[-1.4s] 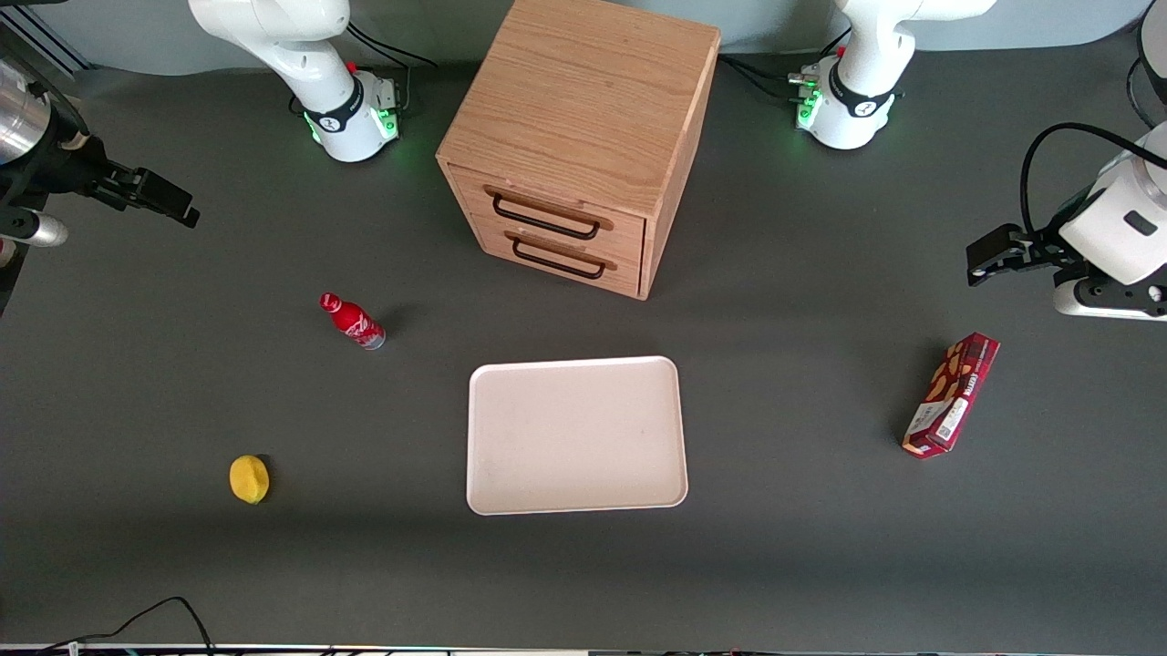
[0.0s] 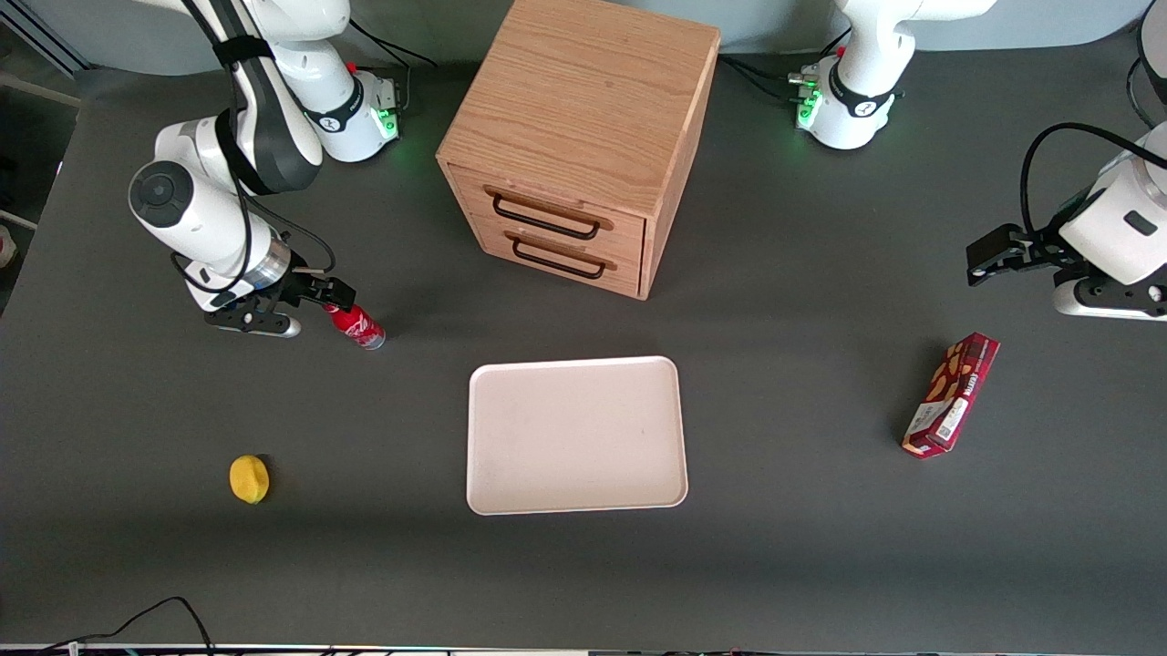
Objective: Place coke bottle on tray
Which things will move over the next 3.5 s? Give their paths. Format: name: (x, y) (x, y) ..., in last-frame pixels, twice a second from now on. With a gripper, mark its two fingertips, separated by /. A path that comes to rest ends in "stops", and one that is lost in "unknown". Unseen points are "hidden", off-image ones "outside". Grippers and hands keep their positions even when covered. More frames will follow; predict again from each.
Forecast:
red coke bottle: (354, 323) (354, 323) (346, 315) (377, 354) (408, 392) (475, 449) (484, 466) (483, 468)
left gripper: (348, 308)/(354, 293) (339, 312)/(345, 299) (328, 306)/(334, 293) (352, 353)/(359, 338) (376, 400)/(385, 384) (454, 458)/(462, 443) (475, 479)/(484, 461) (375, 373)/(384, 355)

